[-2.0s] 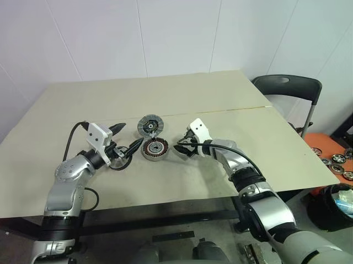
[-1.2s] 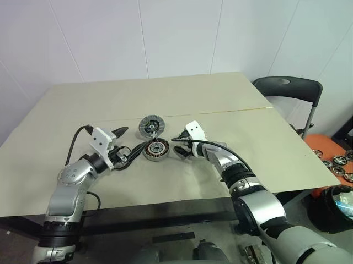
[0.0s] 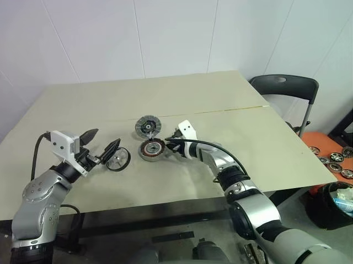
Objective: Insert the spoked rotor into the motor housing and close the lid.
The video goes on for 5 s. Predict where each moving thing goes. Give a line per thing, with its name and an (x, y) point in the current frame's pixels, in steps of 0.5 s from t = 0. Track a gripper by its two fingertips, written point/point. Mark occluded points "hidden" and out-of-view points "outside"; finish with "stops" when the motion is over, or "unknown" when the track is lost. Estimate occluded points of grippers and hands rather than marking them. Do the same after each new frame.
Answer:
left gripper: (99, 129)/(120, 139) (103, 139)/(122, 147) (104, 141)/(123, 149) (103, 144)/(123, 152) (104, 146)/(124, 155) (106, 146)/(126, 155) stops
right gripper: (166, 145)/(165, 139) (149, 147)/(153, 140) (148, 148)/(153, 141) (147, 149)/(153, 141) (147, 150)/(152, 141) (147, 150)/(152, 142) (146, 151)/(151, 142) (147, 151)/(151, 143) (148, 151)/(152, 144) (149, 152)/(152, 145) (150, 149)/(153, 143)

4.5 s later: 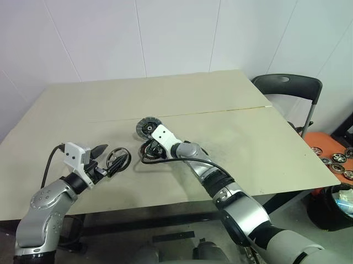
spoked rotor: (119, 160) (119, 159) (120, 159) (120, 159) (121, 159) (123, 157) (129, 155) (130, 155) (127, 142) (145, 142) (158, 143)
round motor housing: (152, 151) (153, 151) (155, 150) (155, 149) (155, 151) (156, 152) (159, 152) stops
round gray motor lid: (149, 128) (152, 127) (156, 126) (155, 126) (152, 127) (152, 128) (156, 128) (155, 128) (156, 127) (154, 127) (152, 127)
left gripper: (108, 145)/(127, 154) (108, 146)/(127, 155) (108, 148)/(127, 157) (101, 157)/(119, 161) (89, 171)/(106, 167) (98, 168)/(109, 161) (122, 152)/(125, 149) (123, 158)/(125, 156) (121, 148)/(123, 147) (139, 145)/(141, 144) (152, 144)/(154, 143)
right gripper: (149, 152)/(152, 145) (150, 149)/(153, 143) (151, 146)/(155, 141) (151, 143)/(154, 138) (149, 138)/(151, 135) (150, 142)/(152, 139) (152, 142)/(153, 139) (153, 137)/(155, 135) (163, 140)/(164, 138) (170, 142)/(171, 140) (174, 145)/(175, 143)

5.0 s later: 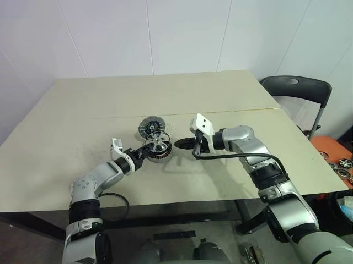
spoked rotor: (158, 143) (156, 142) (157, 144) (159, 146) (154, 147) (154, 147) (154, 147) (152, 147) (151, 147) stops
round motor housing: (160, 151) (160, 151) (160, 151) (160, 151) (154, 149) (154, 149) (154, 149) (152, 149) (151, 149) stops
round gray motor lid: (152, 127) (153, 127) (153, 127) (153, 127) (159, 125) (161, 125) (158, 126) (154, 126) stops
left gripper: (152, 144)/(154, 143) (150, 144)/(153, 143) (150, 146)/(153, 145) (152, 147)/(154, 147) (140, 127)/(143, 128) (131, 131)/(132, 132) (157, 141)/(159, 142) (145, 142)/(147, 143) (142, 132)/(144, 134) (127, 146)/(129, 148) (117, 158)/(119, 160)
right gripper: (174, 145)/(175, 143) (173, 145)/(174, 143) (173, 145)/(174, 143) (173, 145)/(174, 143) (174, 145)/(174, 144) (170, 146)/(171, 145) (168, 147)/(169, 146) (164, 147)/(165, 145) (158, 150)/(158, 148) (156, 152)/(157, 148) (156, 153)/(157, 148)

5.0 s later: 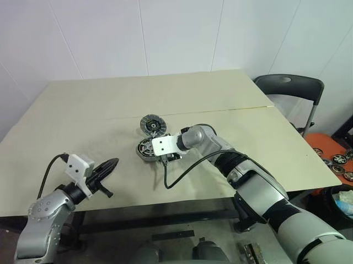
spoked rotor: (149, 148) (158, 139) (154, 145) (150, 151) (145, 158) (144, 158) (142, 158) (142, 158) (142, 159) (142, 159) hidden
round motor housing: (149, 150) (157, 140) (154, 146) (149, 153) (145, 160) stops
round gray motor lid: (153, 126) (181, 133) (176, 134) (169, 137) (162, 140) (160, 140) (158, 141) (158, 141) (153, 145) (144, 156) (144, 159)
right gripper: (156, 153)/(157, 148) (161, 147)/(163, 142) (158, 151)/(161, 146) (155, 158)/(157, 153) (152, 164)/(153, 159) (160, 145)/(162, 141) (169, 122)/(170, 120) (162, 129)/(163, 127) (154, 141)/(155, 138) (141, 155)/(143, 150) (145, 160)/(151, 148)

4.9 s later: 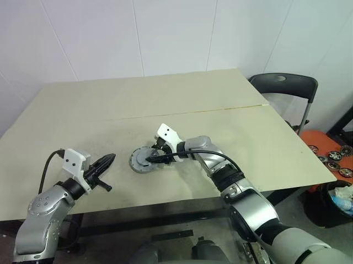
left gripper: (114, 153)/(116, 155) (116, 155)/(117, 157) (117, 156)/(119, 157) (117, 155)/(119, 157) (118, 155)/(120, 157) (118, 155)/(120, 157) (118, 155)/(120, 157) (128, 152)/(129, 155) (142, 154)/(143, 156) (145, 155)/(147, 157) (145, 155)/(146, 157)
right gripper: (146, 160)/(152, 147) (141, 164)/(149, 149) (139, 166)/(146, 151) (137, 164)/(144, 150) (136, 160)/(142, 150) (136, 163)/(143, 151) (136, 165)/(143, 152) (137, 166)/(145, 152) (139, 166)/(146, 153) (143, 163)/(151, 148) (160, 162)/(162, 157)

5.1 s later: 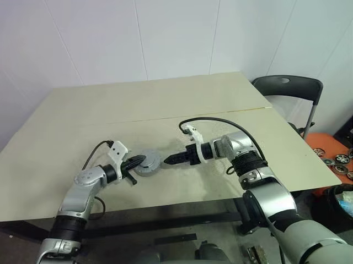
round motor housing: (147, 164) (146, 164) (144, 164) (143, 164) (137, 161) (137, 161) (134, 153) (130, 146) (129, 140) (128, 136) (127, 133)
round gray motor lid: (147, 161) (146, 162) (144, 162) (143, 162) (135, 158) (135, 158) (132, 150) (130, 141) (129, 134) (128, 131) (127, 128)
left gripper: (145, 155)/(146, 157) (144, 156)/(145, 157) (141, 155)/(143, 157) (135, 156)/(136, 158) (130, 152)/(131, 153) (129, 151)/(130, 152) (116, 146)/(123, 145) (103, 142)/(116, 138) (109, 139)/(116, 133) (119, 133)/(123, 126) (125, 129)/(127, 122)
right gripper: (164, 162)/(165, 160) (160, 161)/(148, 157) (158, 160)/(144, 155) (154, 160)/(141, 157) (147, 152)/(142, 148) (146, 152)/(141, 149) (145, 145)/(139, 141) (143, 139)/(138, 133) (142, 133)/(137, 127) (142, 131)/(138, 125) (142, 129)/(138, 123)

